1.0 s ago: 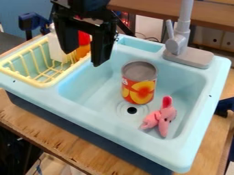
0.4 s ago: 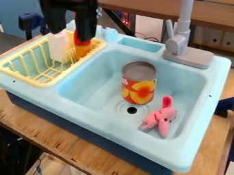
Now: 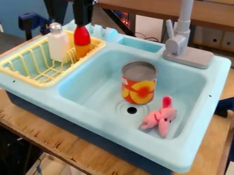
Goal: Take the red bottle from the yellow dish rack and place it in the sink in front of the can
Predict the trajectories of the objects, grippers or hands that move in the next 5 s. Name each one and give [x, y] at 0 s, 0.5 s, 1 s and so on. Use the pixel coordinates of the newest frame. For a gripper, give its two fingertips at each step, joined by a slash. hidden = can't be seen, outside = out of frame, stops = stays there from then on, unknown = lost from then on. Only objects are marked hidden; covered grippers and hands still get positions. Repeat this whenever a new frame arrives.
red bottle with orange label: [82, 40] [82, 40] [82, 40] [81, 40] [79, 39] [84, 38] [94, 39] [117, 61] [122, 85] [124, 95] [126, 99]
black robot gripper: [58, 24]/[83, 26] [60, 17]/[81, 20] [59, 17]/[81, 22] [65, 23]/[86, 26] [68, 23]/[81, 25] [74, 22]/[86, 24] [83, 19]/[96, 22] [108, 41]/[121, 43] [114, 66]/[126, 69] [117, 76]/[129, 81] [117, 79]/[135, 87]

